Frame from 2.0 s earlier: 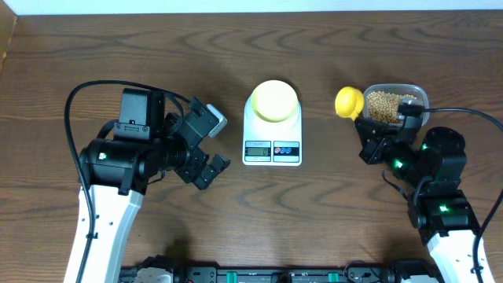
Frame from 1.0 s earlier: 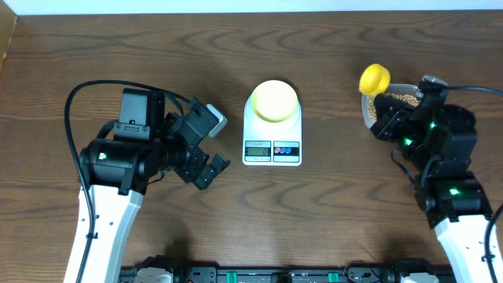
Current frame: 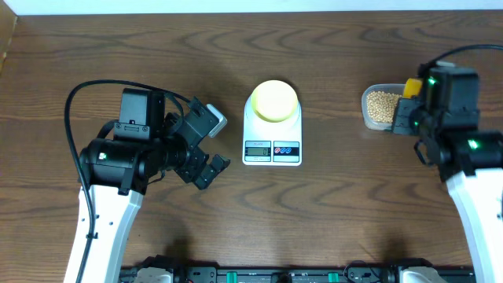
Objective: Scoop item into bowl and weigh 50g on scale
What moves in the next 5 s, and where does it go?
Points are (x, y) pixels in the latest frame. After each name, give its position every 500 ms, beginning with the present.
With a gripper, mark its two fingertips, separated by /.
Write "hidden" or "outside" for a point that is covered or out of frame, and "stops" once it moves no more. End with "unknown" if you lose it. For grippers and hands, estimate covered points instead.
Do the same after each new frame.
yellow measuring scoop: (413, 91) (402, 96) (402, 97) hidden hidden hidden hidden hidden hidden (395, 109) (396, 110)
robot's right gripper: (409, 105)/(409, 105) (399, 108)/(399, 108) (399, 109)/(399, 109) (396, 115)/(396, 115) (407, 120)/(407, 120) (422, 120)/(422, 120) (414, 111)/(414, 111) (401, 111)/(401, 111) (386, 112)/(386, 112) (398, 112)/(398, 112) (396, 114)/(396, 114)

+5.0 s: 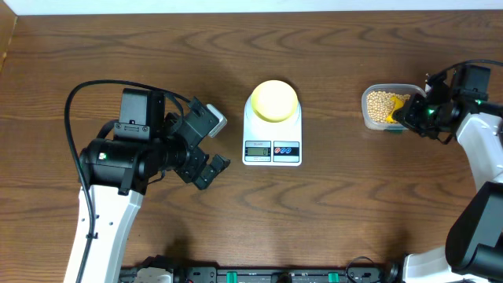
yellow measuring scoop: (396, 110) (397, 109) (396, 105) (394, 101) (392, 97) (387, 96) (371, 87) (355, 77) (343, 69) (338, 64) (333, 61)
robot's right gripper: (396, 114)/(396, 114) (401, 113)/(401, 113) (405, 110)/(405, 110) (405, 107)/(405, 107) (404, 104)/(404, 104) (400, 102)/(400, 102) (387, 94)/(387, 94) (366, 80)/(366, 80) (355, 76)/(355, 76) (349, 72)/(349, 72) (344, 68)/(344, 68)

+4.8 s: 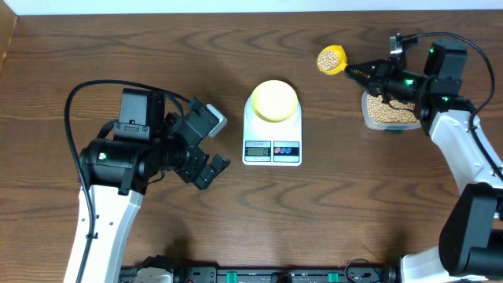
yellow measuring scoop: (336, 62) (329, 59) (310, 66) (290, 77) (282, 88) (284, 90) (281, 85) (313, 67) hidden hidden hidden
robot's right gripper: (348, 69)/(348, 69) (339, 68)/(339, 68) (325, 71)/(325, 71) (298, 90)/(298, 90) (292, 97)/(292, 97) (293, 101)/(293, 101) (290, 101)/(290, 101) (312, 76)/(312, 76) (410, 96)/(410, 96) (411, 112)/(411, 112) (392, 117)/(392, 117)

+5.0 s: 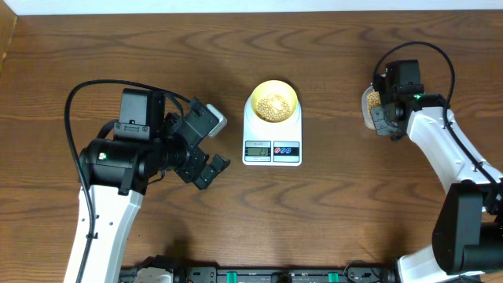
yellow measuring scoop: hidden hidden hidden hidden (393, 111) (402, 110) (416, 105) (415, 99) (383, 84) (330, 80) (295, 86)
robot's right gripper: (392, 117)/(392, 117) (384, 117)/(384, 117) (392, 115)/(392, 115) (398, 114)/(398, 114) (402, 117)/(402, 117) (412, 115)/(412, 115) (429, 112)/(429, 112) (431, 107)/(431, 107) (397, 93)/(397, 93) (338, 84)/(338, 84) (306, 93)/(306, 93)

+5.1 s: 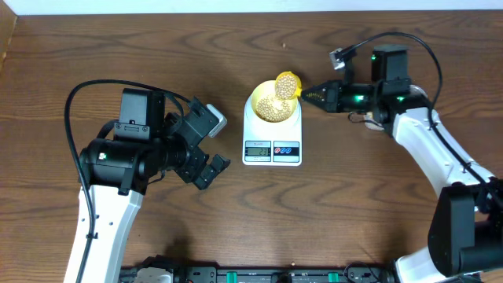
robot's right gripper: (303, 94)/(303, 94) (300, 94)/(300, 94) (301, 94)/(301, 94) (296, 96)/(296, 96) (297, 95)/(297, 95) (298, 95)/(298, 95) (294, 97)/(294, 97) stops

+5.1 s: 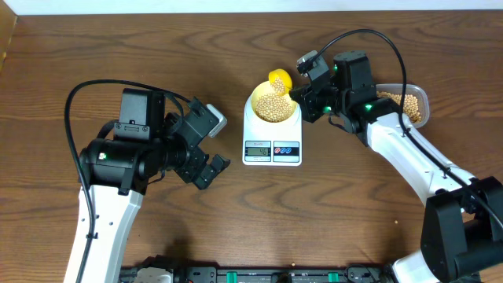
yellow measuring scoop: (282, 83) (282, 83) (281, 83) (281, 86) (280, 86) (286, 84) (314, 79) (383, 85) (406, 89) (346, 66) (278, 98)
robot's right gripper: (292, 93)/(292, 93) (292, 94)/(292, 94) (292, 93)/(292, 93) (290, 95)/(290, 95) (290, 95)/(290, 95) (291, 95)/(291, 95) (325, 83)/(325, 83) (406, 95)/(406, 95) (419, 104)/(419, 104) (340, 77)/(340, 77) (288, 108)/(288, 108)

